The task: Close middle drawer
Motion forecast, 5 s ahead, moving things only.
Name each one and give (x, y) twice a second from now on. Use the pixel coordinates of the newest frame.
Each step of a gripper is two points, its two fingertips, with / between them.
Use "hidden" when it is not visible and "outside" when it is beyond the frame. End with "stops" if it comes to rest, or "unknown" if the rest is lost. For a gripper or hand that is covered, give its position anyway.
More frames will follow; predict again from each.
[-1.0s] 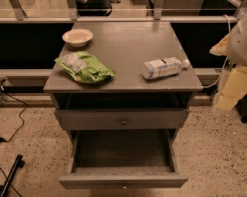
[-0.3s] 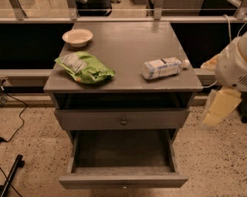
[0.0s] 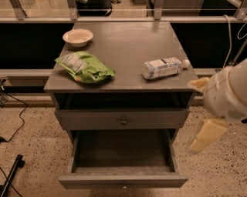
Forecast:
robot gripper: (188, 84)/(191, 152) (182, 92)/(186, 158) (178, 106)/(180, 169) (173, 124)/(173, 183) (168, 142)/(166, 195) (165, 152)/(165, 195) (161, 167)/(162, 195) (157, 184)/(157, 195) (150, 194)/(150, 195) (146, 195)/(147, 195) (143, 192)/(143, 195)

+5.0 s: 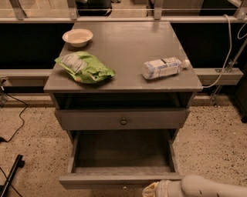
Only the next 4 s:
gray wooden drawer with knob: (123, 158) (123, 153) (123, 150) (123, 148) (123, 142) (123, 137) (123, 133) (123, 130) (123, 127)
robot gripper: (143, 192)/(143, 195) (142, 184)/(142, 187) (142, 179)/(142, 182) (142, 176)/(142, 178) (140, 167)/(140, 170) (138, 161)/(138, 164) (137, 156)/(137, 159) (137, 152)/(137, 155) (136, 148)/(136, 150)

